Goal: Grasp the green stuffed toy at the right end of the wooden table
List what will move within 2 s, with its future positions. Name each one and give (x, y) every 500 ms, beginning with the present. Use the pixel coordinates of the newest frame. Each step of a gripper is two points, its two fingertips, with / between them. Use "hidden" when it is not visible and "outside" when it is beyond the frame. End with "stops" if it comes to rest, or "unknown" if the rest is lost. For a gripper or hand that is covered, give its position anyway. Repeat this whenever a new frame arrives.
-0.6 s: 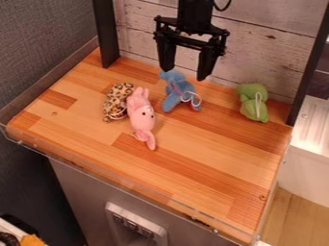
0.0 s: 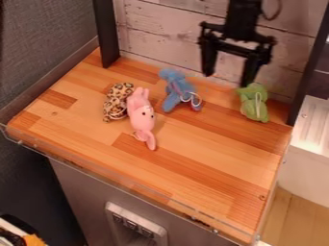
black robot gripper: (208, 75)/(245, 86) (238, 78)/(278, 89) (242, 87)/(282, 98) (246, 106)/(278, 115) (246, 122)/(266, 130)

